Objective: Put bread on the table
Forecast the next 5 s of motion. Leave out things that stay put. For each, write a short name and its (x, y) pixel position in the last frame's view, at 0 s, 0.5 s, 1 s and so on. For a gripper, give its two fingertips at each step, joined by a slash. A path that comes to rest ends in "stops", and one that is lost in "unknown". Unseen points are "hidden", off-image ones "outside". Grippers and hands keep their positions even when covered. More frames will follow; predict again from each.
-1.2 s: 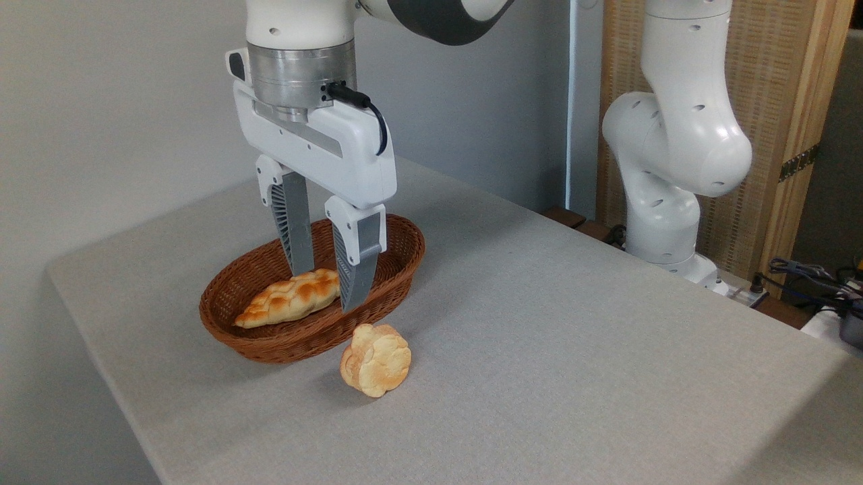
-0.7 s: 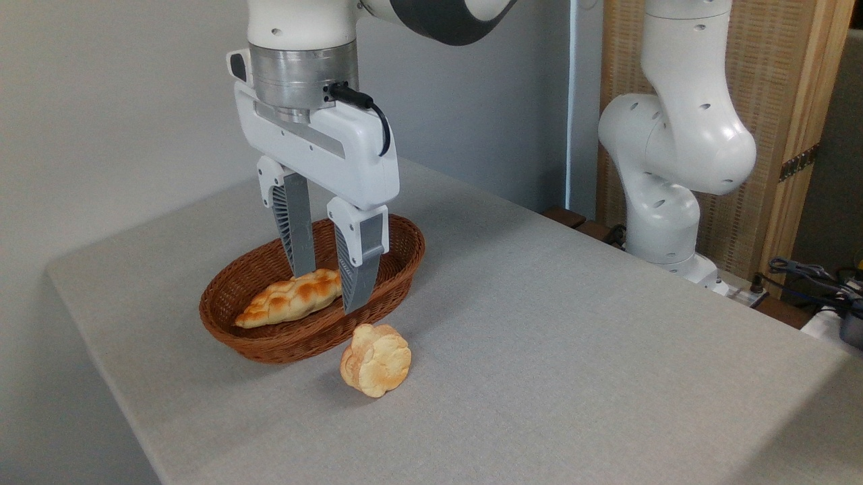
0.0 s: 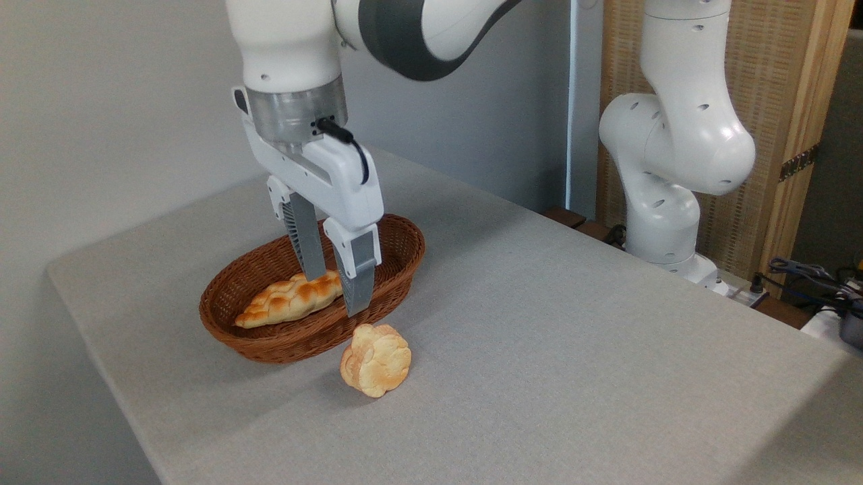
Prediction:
long braided bread: (294, 298) (294, 298) (294, 298) (294, 298) (294, 298) (293, 297) (290, 294) (295, 251) (359, 290) (422, 329) (428, 346)
robot gripper: (316, 279)/(356, 315) (299, 268)/(333, 300) (286, 261)/(315, 290) (289, 270)/(314, 299) (292, 279)/(313, 307) (294, 287)/(311, 313) (294, 288)/(306, 306) (298, 244)/(314, 260) (359, 279)/(382, 298) (419, 314)/(450, 335) (397, 307)/(436, 334)

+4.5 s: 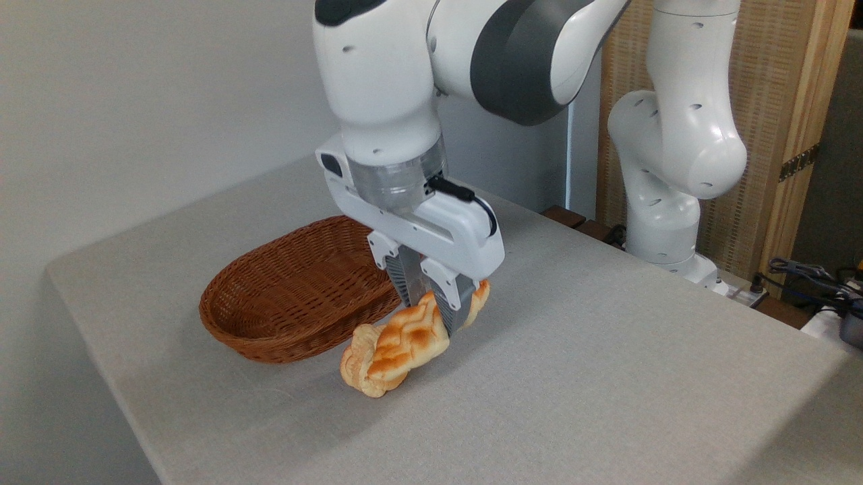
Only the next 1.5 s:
long braided bread: (422, 329) (428, 346) (435, 363) (438, 373)
robot gripper: (419, 314)/(450, 335) (397, 307)/(436, 334) (375, 300)/(422, 332) (361, 296)/(414, 331)

